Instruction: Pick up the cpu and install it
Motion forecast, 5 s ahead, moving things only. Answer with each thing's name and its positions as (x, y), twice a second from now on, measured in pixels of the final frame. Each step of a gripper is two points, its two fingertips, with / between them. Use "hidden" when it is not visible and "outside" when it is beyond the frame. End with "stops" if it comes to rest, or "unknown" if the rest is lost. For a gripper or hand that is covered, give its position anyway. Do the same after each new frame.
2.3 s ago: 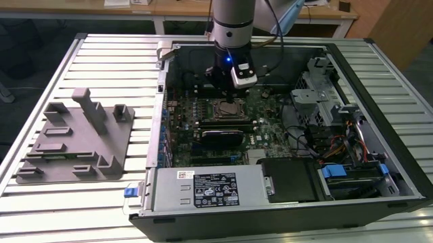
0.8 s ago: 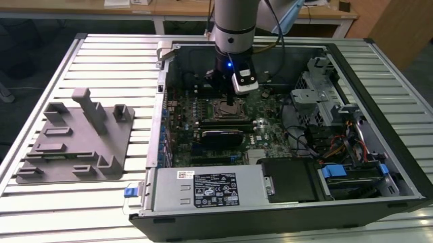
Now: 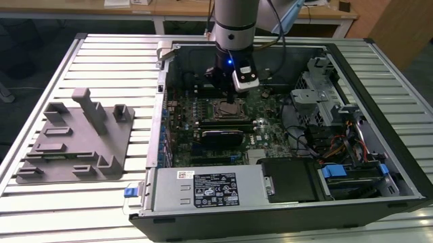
gripper: (230, 102)/(229, 102) (230, 101)/(230, 101) (230, 101)/(230, 101) (230, 101)/(230, 101) (230, 102)/(230, 102) (230, 104)/(230, 104) (231, 106)/(230, 106) (231, 108)/(231, 108) stops

